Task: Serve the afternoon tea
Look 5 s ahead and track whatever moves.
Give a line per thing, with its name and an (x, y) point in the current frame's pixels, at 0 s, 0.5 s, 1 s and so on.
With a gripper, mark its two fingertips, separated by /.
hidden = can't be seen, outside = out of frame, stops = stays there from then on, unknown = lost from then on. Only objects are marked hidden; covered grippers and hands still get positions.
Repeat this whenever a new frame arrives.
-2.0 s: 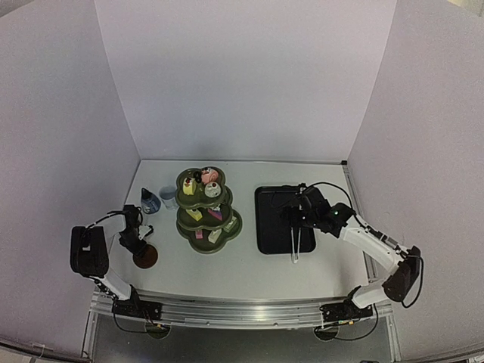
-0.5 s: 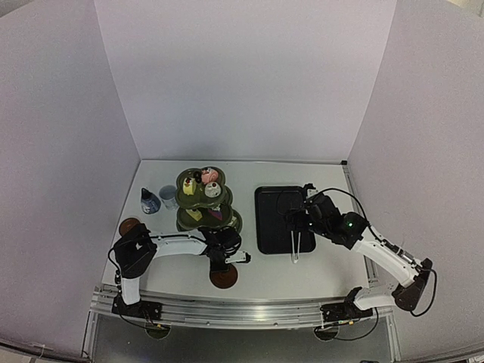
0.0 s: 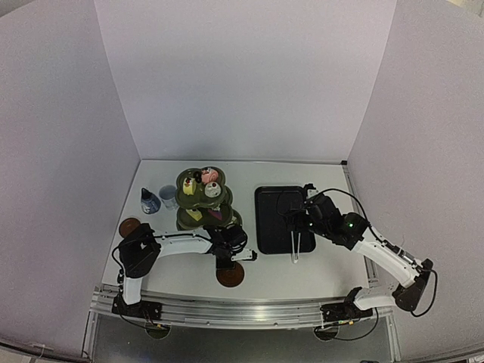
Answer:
brown wooden coaster: (130, 228) (130, 228) (130, 228) (130, 228) (130, 228) (135, 233) (160, 254) (181, 275) (186, 270) stops
left gripper: (225, 270)/(227, 265) (200, 263)/(200, 254) (176, 254)/(176, 244) (155, 245)/(159, 237) (136, 236)/(143, 230) (137, 235)/(141, 231) (158, 259)/(161, 255) (178, 280)/(181, 276) (183, 273)/(186, 268) stops

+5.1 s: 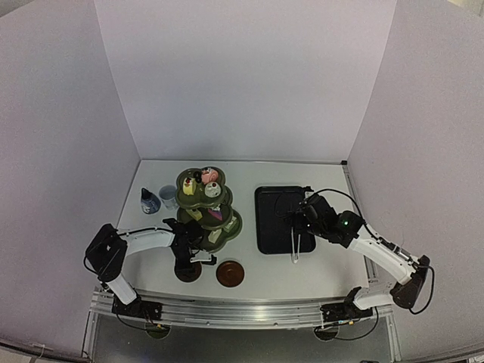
blue patterned teapot: (150, 202) (150, 202) (150, 202) (150, 202) (150, 202) (150, 208) (151, 217) (152, 227) (154, 232) (159, 234) (161, 234)
left gripper: (187, 275)/(189, 266) (166, 265)/(166, 257) (151, 236)/(152, 228) (139, 196)/(144, 190) (143, 197)/(148, 193) (146, 205)/(149, 201) (146, 213)/(149, 210) (145, 222)/(148, 218) (147, 227)/(150, 223) (151, 230)/(154, 226) (152, 231)/(155, 227)
right gripper: (284, 224)/(286, 215) (284, 224)/(286, 215) (284, 224)/(286, 215) (284, 225)/(285, 215) (284, 225)/(285, 216) (260, 233)/(264, 223) (221, 246)/(229, 235) (183, 259)/(193, 247) (163, 259)/(175, 247) (156, 248)/(168, 238) (156, 244)/(165, 234)

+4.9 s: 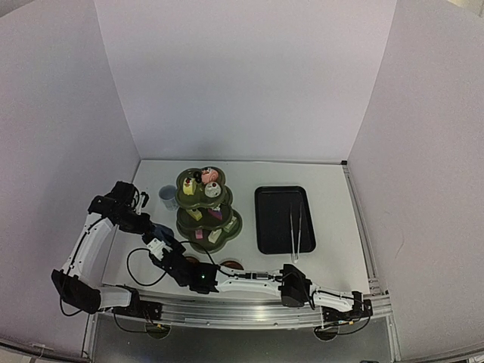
blue patterned teapot: (160, 234) (162, 234) (163, 235) (169, 241) (191, 251) (221, 259) (227, 270) (224, 268) (225, 269) stops
left gripper: (152, 231)/(154, 227) (154, 230)/(156, 226) (156, 231)/(158, 227) (157, 228)/(159, 224) (158, 220)/(159, 216) (162, 223)/(162, 219) (165, 230)/(165, 227) stops
right gripper: (156, 245)/(165, 234) (159, 242)/(165, 234) (162, 245)/(166, 241) (170, 252)/(174, 248) (195, 257)/(198, 253) (228, 260)/(229, 256) (234, 270)/(235, 266) (231, 268)/(232, 263) (231, 269)/(232, 264) (235, 271)/(235, 266) (238, 273)/(239, 267)

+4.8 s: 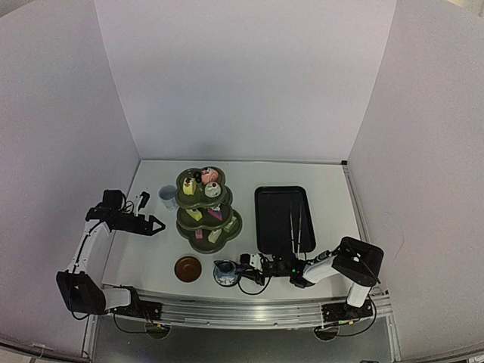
light blue teacup: (169, 197) (169, 197) (169, 197) (169, 197) (169, 197) (169, 197) (169, 197) (169, 196) (170, 199) (172, 228) (175, 245)
left gripper: (165, 228)/(165, 225) (165, 228)/(165, 225) (165, 227)/(165, 224) (162, 220)/(162, 216) (160, 212)/(160, 208) (157, 203)/(158, 199) (159, 188)/(164, 182) (165, 192)/(170, 186) (164, 196)/(168, 192) (164, 226)/(167, 222) (165, 244)/(168, 240)
right gripper: (237, 272)/(238, 268) (239, 273)/(240, 266) (238, 274)/(239, 265) (239, 274)/(241, 262) (240, 273)/(242, 258) (241, 272)/(244, 254) (243, 262)/(255, 241) (244, 261)/(256, 239) stops

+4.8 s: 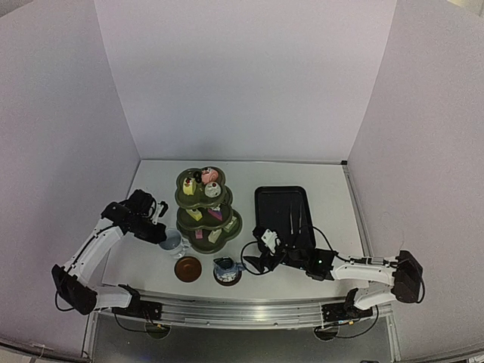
light blue teacup: (173, 243) (178, 249) (182, 256) (185, 261) stops
left gripper: (163, 241)/(166, 237) (167, 248)/(171, 245) (172, 256)/(175, 252) (175, 261)/(178, 258) (175, 262)/(179, 259) (175, 263)/(180, 260) (176, 259)/(182, 252) (161, 230)/(167, 226) (137, 208)/(142, 207) (131, 222)/(135, 219) (126, 224)/(130, 222)
right gripper: (243, 258)/(256, 236) (244, 257)/(258, 236) (246, 257)/(259, 236) (247, 256)/(260, 236) (248, 256)/(261, 236) (249, 256)/(262, 237) (252, 251)/(264, 232) (285, 233)/(291, 216) (325, 228)/(327, 213) (333, 250)/(339, 232) (333, 250)/(337, 232)

